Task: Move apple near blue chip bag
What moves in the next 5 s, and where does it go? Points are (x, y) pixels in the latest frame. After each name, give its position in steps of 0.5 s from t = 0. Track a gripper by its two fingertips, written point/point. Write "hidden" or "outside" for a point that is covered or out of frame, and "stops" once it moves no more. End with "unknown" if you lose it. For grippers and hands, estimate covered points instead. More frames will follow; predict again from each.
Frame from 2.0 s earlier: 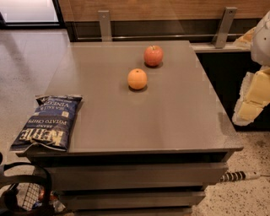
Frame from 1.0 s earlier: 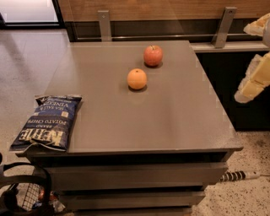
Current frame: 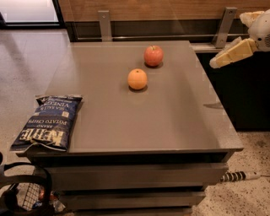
robot gripper: (213, 64)/(241, 16) (204, 60)/(233, 17) (193, 56)/(220, 16) (178, 53)/(202, 17) (166, 55)/(190, 21) (161, 58)/(183, 28) (155, 60)/(176, 33) (151, 64)/(172, 40) (147, 65)/(167, 43) (144, 65)/(162, 44) (140, 64)/(154, 47)

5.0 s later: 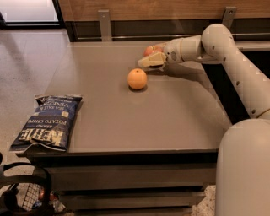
red apple: (153, 56) (150, 56) (148, 56) (149, 54) (154, 49) (158, 44) (159, 43) (148, 60) (135, 77) (119, 91) (105, 105)
robot gripper: (140, 64)/(154, 47) (140, 61)/(149, 49) (139, 60)/(146, 49) (140, 58)/(147, 46) (145, 54)/(152, 40) (149, 50)/(157, 34) (149, 50)/(159, 32) (136, 68)/(146, 48) (122, 86)/(133, 65) (109, 102)/(117, 79) (96, 117)/(102, 92)

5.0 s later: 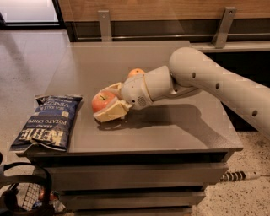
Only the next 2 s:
red apple: (105, 105) (100, 108) (100, 109) (98, 109) (97, 109)
robot gripper: (96, 117)/(102, 92) (91, 121)/(96, 96) (90, 121)/(95, 96) (90, 124)/(94, 96) (90, 133)/(93, 94)

